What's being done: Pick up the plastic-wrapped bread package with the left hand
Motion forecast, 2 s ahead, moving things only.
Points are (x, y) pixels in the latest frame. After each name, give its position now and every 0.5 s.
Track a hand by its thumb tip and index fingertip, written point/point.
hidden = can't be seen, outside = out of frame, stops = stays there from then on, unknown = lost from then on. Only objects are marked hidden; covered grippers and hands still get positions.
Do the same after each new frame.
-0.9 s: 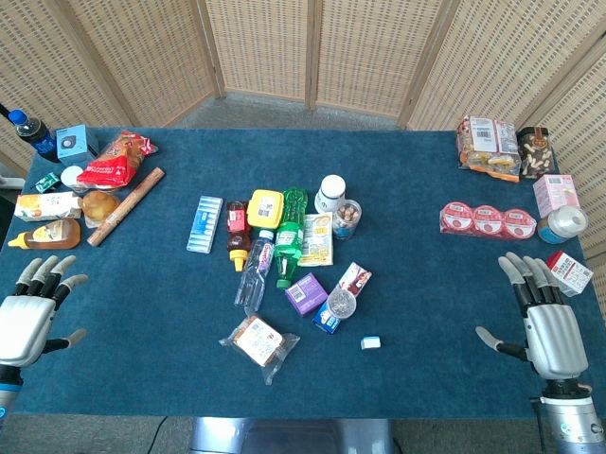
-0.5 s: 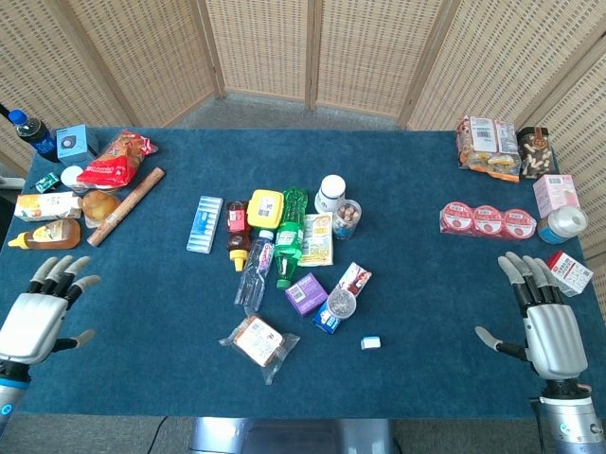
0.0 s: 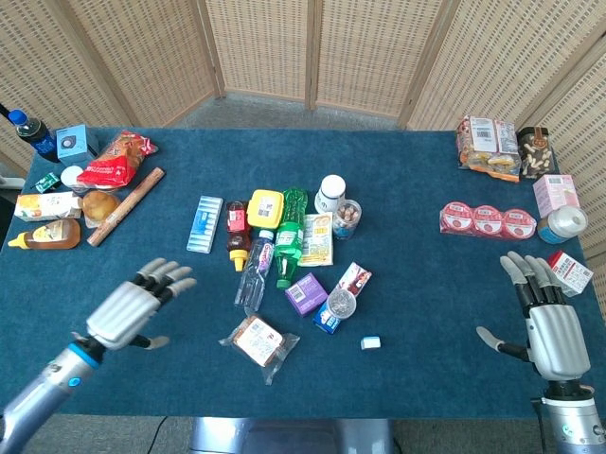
plastic-wrapped bread package: (259, 343) (259, 343) (260, 344) (255, 329) (246, 305)
left hand: (169, 340)/(196, 282) (221, 358)/(261, 306) (241, 360)/(274, 320) (248, 347)/(273, 312) (239, 326)/(259, 288)

